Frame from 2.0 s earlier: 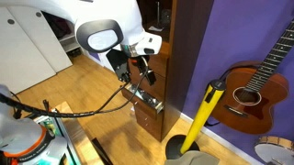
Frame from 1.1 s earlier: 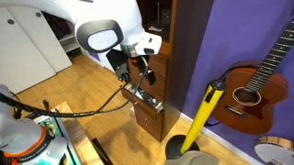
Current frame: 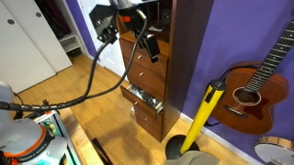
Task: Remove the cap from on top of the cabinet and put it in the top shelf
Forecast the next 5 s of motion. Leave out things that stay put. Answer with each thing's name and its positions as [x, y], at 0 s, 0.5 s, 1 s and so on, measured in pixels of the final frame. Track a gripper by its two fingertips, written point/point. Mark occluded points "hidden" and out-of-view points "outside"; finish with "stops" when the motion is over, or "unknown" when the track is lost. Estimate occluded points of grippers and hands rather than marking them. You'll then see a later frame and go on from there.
gripper: [155, 62]/[144, 49] [147, 47]/[135, 35] [149, 41]/[137, 28] [142, 12]/outside outside outside outside outside outside outside outside

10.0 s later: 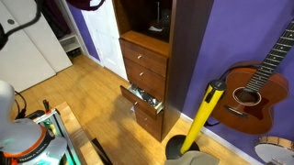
maroon baseball cap: [85, 2] [102, 6] [120, 11] [124, 11] [131, 11] [141, 9] [144, 8] [147, 11] [150, 14] [151, 18] [151, 23]
gripper: outside outside outside outside outside outside outside [124, 6]/[124, 4] [129, 11]/[129, 10] [134, 14]/[134, 12] [136, 23]/[135, 15]

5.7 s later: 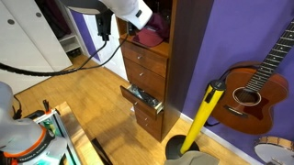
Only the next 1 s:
gripper: [134, 30]/[131, 10] [130, 36]/[126, 15] [126, 33]/[117, 12]

